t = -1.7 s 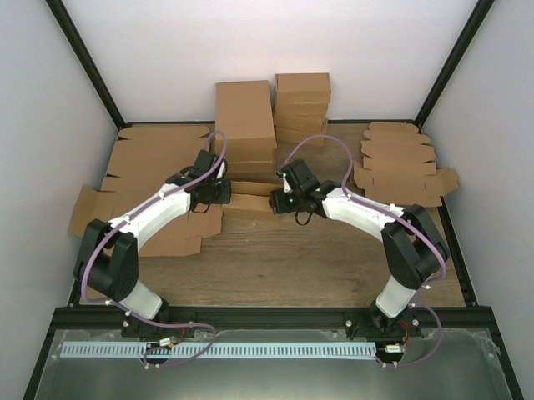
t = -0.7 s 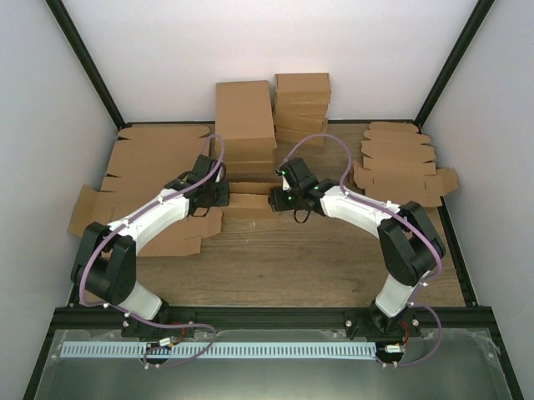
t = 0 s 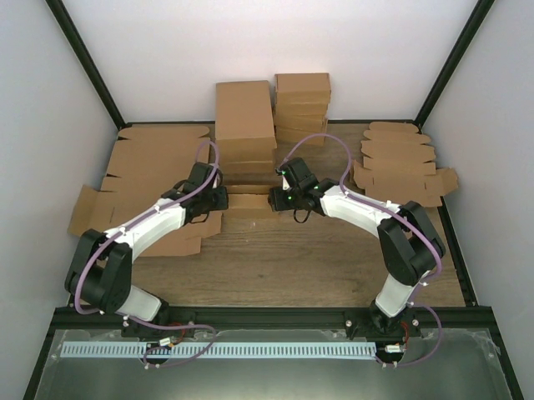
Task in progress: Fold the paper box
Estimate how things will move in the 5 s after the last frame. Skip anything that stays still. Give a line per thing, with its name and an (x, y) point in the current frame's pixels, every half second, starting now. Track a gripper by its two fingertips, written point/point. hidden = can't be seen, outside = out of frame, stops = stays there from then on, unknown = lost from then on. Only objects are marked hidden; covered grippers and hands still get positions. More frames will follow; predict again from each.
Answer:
small brown cardboard box: (249, 202) (249, 201) (249, 201) (249, 201) (249, 202) (251, 201) (253, 200) (254, 200) (255, 200) (257, 207) (261, 219)
robot's left gripper: (220, 197)/(223, 197) (210, 199)/(226, 198) (215, 194)/(222, 193) (220, 193)/(220, 193) (220, 195)/(220, 195) (221, 198)/(221, 198) (222, 199)/(222, 199) (223, 199)/(223, 199) (224, 199)/(224, 199) (228, 204)/(228, 204) (230, 223)/(231, 223)
robot's right gripper: (270, 200)/(285, 198) (270, 200)/(285, 198) (270, 199)/(285, 197) (270, 199)/(285, 197) (270, 198)/(285, 196) (272, 199)/(287, 197) (280, 197)/(295, 194) (282, 191)/(295, 188) (284, 185)/(288, 184) (287, 193)/(287, 193) (292, 218)/(292, 218)

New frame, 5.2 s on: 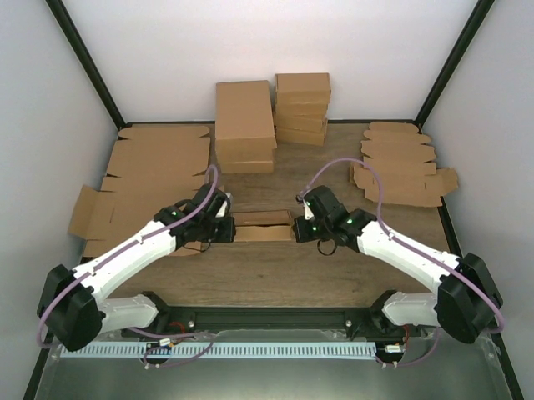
small brown cardboard box: (263, 227) (264, 231) (265, 233) (265, 234) (264, 236) (263, 242) stops
robot's left gripper: (232, 232)/(235, 232) (224, 226)/(242, 228) (228, 220)/(253, 230) (242, 222)/(263, 239) (242, 215)/(264, 234) (205, 202)/(232, 203) (215, 228)/(235, 227) (213, 230)/(234, 224) (207, 231)/(229, 220) (218, 238)/(234, 225) (229, 246)/(240, 233)
robot's right gripper: (294, 228)/(294, 228) (297, 234)/(297, 234) (297, 234)/(297, 234) (298, 237)/(298, 237) (297, 233)/(298, 233) (300, 231)/(300, 231) (299, 240)/(300, 240) (295, 246)/(303, 245) (285, 242)/(309, 238) (283, 223)/(305, 223) (275, 222)/(293, 224)

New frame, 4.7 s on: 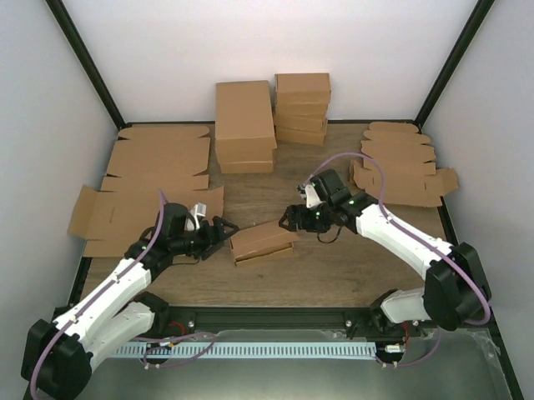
small brown cardboard box: (263, 242) (263, 243) (263, 243) (264, 244) (266, 246) (266, 249) (265, 250) (265, 258) (267, 256) (269, 251) (272, 251)
robot's left gripper: (224, 242)/(238, 229) (232, 248)/(242, 236) (235, 248)/(244, 238) (233, 252)/(242, 243) (229, 252)/(237, 247) (231, 256)/(237, 252) (234, 257)/(239, 253) (234, 259)/(240, 255) (242, 238)/(251, 235) (230, 225)/(248, 222) (236, 249)/(252, 249)
robot's right gripper: (280, 223)/(299, 225) (275, 226)/(291, 229) (275, 228)/(291, 231) (279, 233)/(292, 236) (286, 235)/(295, 236) (288, 242)/(294, 242) (286, 242)/(293, 243) (288, 261)/(295, 263) (283, 261)/(301, 263) (286, 235)/(307, 233) (279, 229)/(280, 229)

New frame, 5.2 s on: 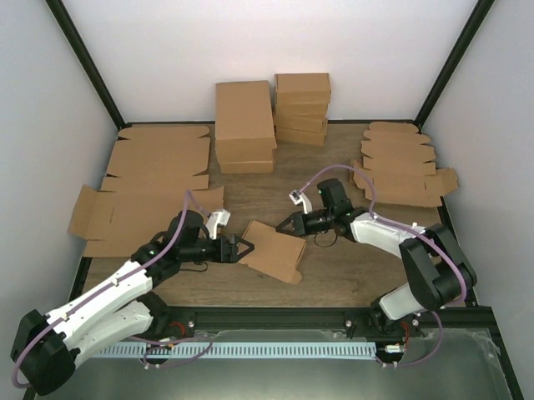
small brown cardboard box: (273, 251) (273, 251) (276, 248) (279, 233) (278, 242) (277, 250) (280, 240) (283, 231) (283, 227) (284, 226) (282, 230)
robot's left gripper: (239, 246)/(254, 247) (241, 246)/(255, 248) (244, 249)/(257, 251) (253, 239)/(264, 242) (270, 261)/(270, 261) (272, 248)/(272, 248) (268, 252)/(268, 252) (267, 253)/(267, 253) (267, 264)/(267, 264) (274, 253)/(274, 253) (277, 249)/(277, 249)
robot's right gripper: (277, 229)/(277, 229) (282, 233)/(282, 233) (286, 232)/(286, 232) (294, 222)/(294, 222) (293, 218)/(293, 218) (285, 221)/(285, 221) (282, 229)/(282, 229) (285, 227)/(285, 227) (290, 224)/(290, 224) (289, 221)/(289, 222) (277, 228)/(278, 228)

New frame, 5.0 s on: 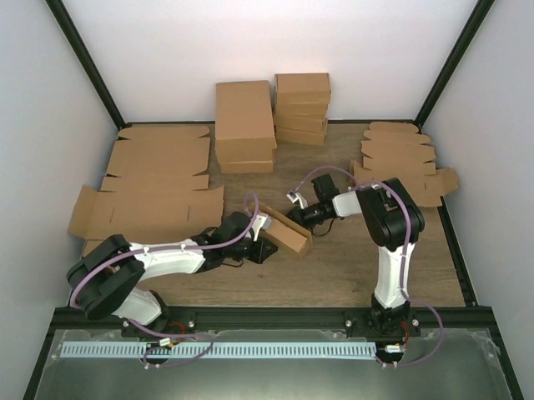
robot's left gripper: (277, 248)/(277, 248) (267, 262)/(267, 262) (264, 264)/(264, 264) (253, 259)/(253, 259) (232, 235)/(233, 235) (227, 218)/(241, 221) (235, 211)/(247, 216) (240, 211)/(248, 216) (243, 211)/(250, 214) (247, 210)/(249, 211) (249, 210)/(249, 210)
robot's right gripper: (278, 227)/(279, 227) (270, 232)/(271, 232) (275, 226)/(275, 226) (294, 198)/(298, 198) (271, 207)/(289, 197) (260, 240)/(279, 223) (265, 233)/(289, 213) (273, 231)/(294, 216) (275, 235)/(293, 221) stops

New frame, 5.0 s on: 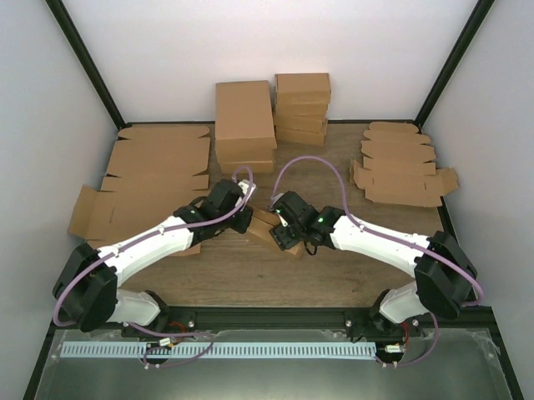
small brown cardboard box: (274, 233) (275, 232) (274, 230) (275, 231) (275, 231) (279, 232) (281, 233) (283, 234) stops
robot's left gripper: (249, 210)/(249, 210) (248, 212)/(248, 212) (247, 215)/(247, 215) (247, 216)/(247, 216) (245, 216)/(245, 216) (250, 217)/(250, 217) (253, 218)/(254, 218) stops
robot's right gripper: (275, 235)/(293, 222) (277, 233)/(295, 220) (278, 231)/(297, 219) (279, 230)/(299, 218) (286, 231)/(308, 221) (303, 228)/(320, 226) (309, 234)/(315, 234) (311, 237)/(313, 237) stops

